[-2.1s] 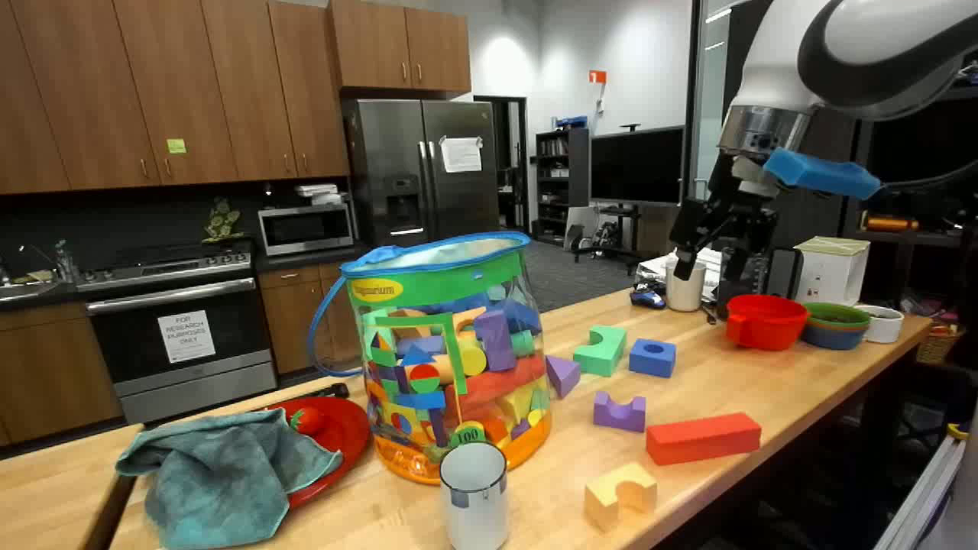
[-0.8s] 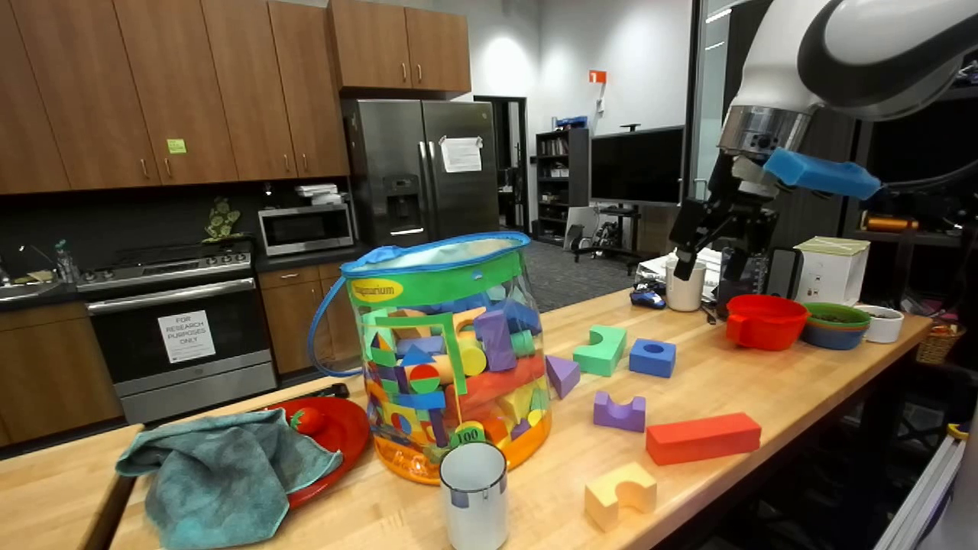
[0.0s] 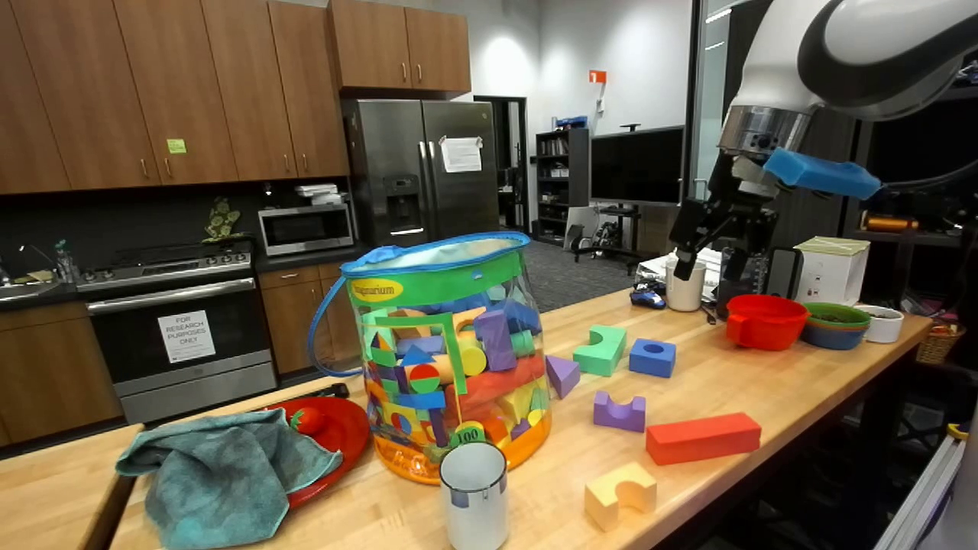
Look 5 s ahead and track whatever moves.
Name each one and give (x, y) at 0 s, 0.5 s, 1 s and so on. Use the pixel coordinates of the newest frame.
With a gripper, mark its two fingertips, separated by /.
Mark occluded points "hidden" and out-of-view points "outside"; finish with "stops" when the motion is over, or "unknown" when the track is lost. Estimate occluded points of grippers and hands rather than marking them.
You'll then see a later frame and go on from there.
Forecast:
gripper: (726, 281)/(681, 280) (724, 280)/(679, 280) (715, 302)/(671, 308) (715, 351)/(675, 368) (714, 394)/(673, 416) (708, 407)/(668, 431) (701, 403)/(667, 429) (670, 395)/(656, 425) (672, 389)/(667, 424) (677, 394)/(671, 431) (677, 401)/(668, 438)

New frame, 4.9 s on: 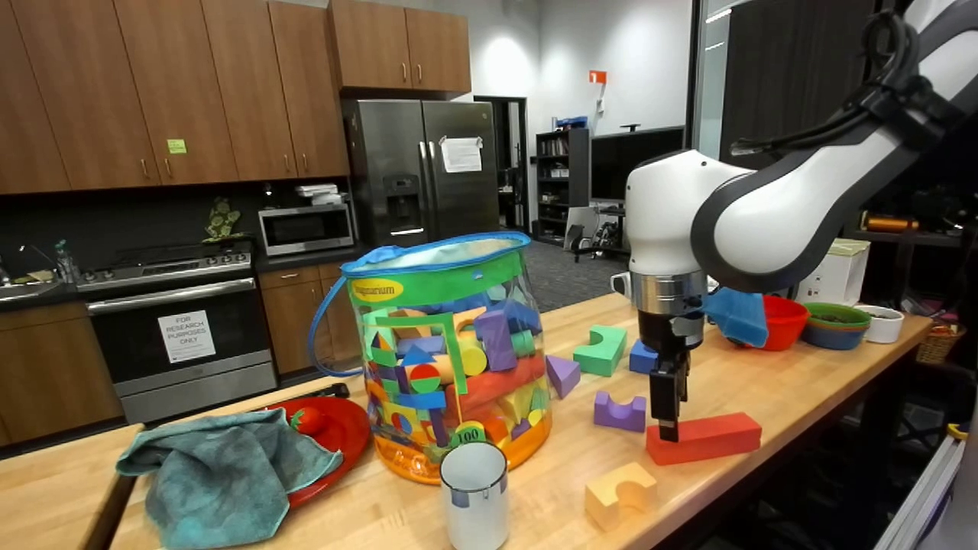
red rectangular foam block: (703, 438) (703, 438) (703, 438) (705, 440) (713, 447) (724, 469) (729, 490) (725, 469) (719, 407) (700, 344) (660, 327)
gripper: (678, 401)/(670, 437) (665, 414)/(649, 451) (669, 415)/(654, 456) (684, 412)/(669, 454) (702, 424)/(683, 467) (700, 445)/(680, 478) (691, 461)/(679, 479) (690, 447)/(678, 465) (693, 381)/(682, 396) (681, 312)/(669, 326) (644, 300)/(630, 311)

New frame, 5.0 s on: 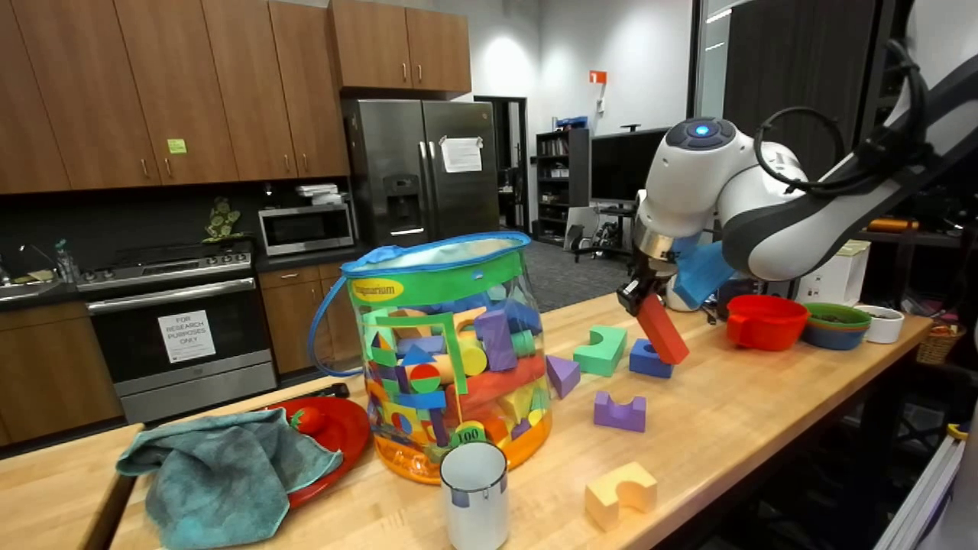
red rectangular foam block: (660, 327) (642, 356) (638, 366) (635, 375) (633, 382) (642, 384) (620, 385) stops
gripper: (644, 300)/(630, 311) (627, 325)/(613, 336) (619, 336)/(607, 349) (623, 357)/(601, 380) (632, 369)/(602, 399) (647, 368)/(616, 396) (667, 323)/(635, 351) (672, 310)/(640, 338) (672, 310)/(640, 338) (672, 310)/(640, 338) (658, 287)/(629, 314)

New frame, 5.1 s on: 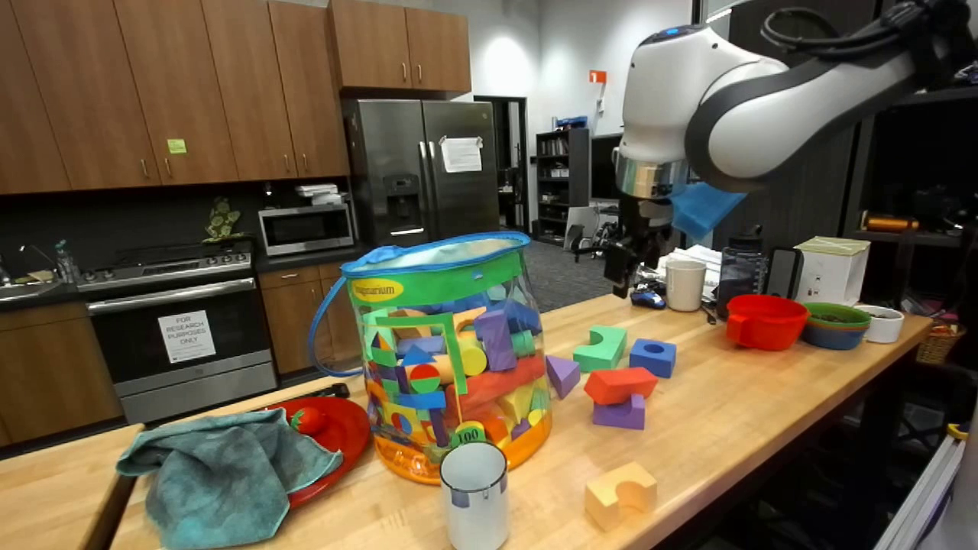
gripper: (646, 264)/(618, 290) (586, 209)/(562, 231) (556, 209)/(533, 230) (556, 206)/(534, 227) (538, 160)/(518, 177) (478, 173)/(455, 183) (458, 201)/(435, 208) (462, 214)/(439, 219) (461, 216)/(438, 222) (453, 242)/(430, 249) (455, 266)/(433, 275)

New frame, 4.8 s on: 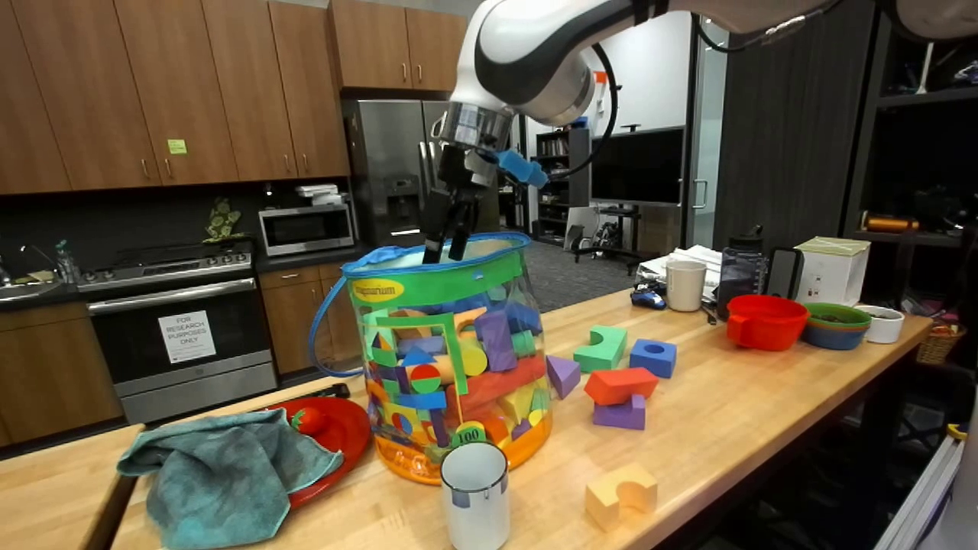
gripper: (455, 261)/(432, 268) (455, 268)/(433, 276) (446, 289)/(423, 299) (428, 299)/(406, 312) (430, 288)/(414, 308) (428, 279)/(415, 302) (427, 281)/(415, 304) (429, 294)/(417, 319) (423, 287)/(414, 316) (427, 266)/(424, 298) (427, 267)/(423, 300)

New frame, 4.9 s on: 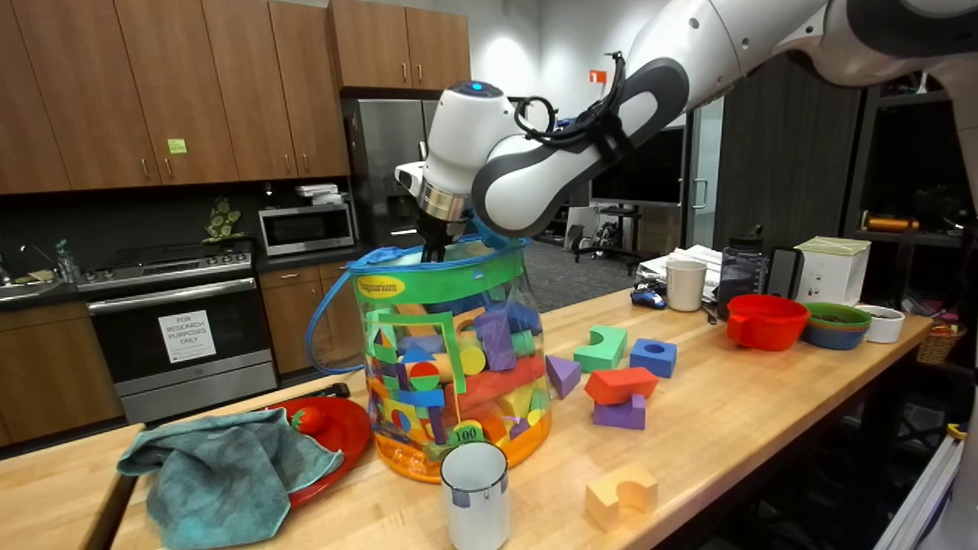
gripper: (427, 267)/(423, 300) (428, 280)/(425, 313) (428, 293)/(426, 317) (426, 299)/(425, 310) (423, 291)/(422, 302) (424, 289)/(422, 307) (419, 285)/(414, 314) (412, 288)/(405, 322) (407, 294)/(403, 313) (406, 302)/(405, 305) (408, 295)/(407, 302)

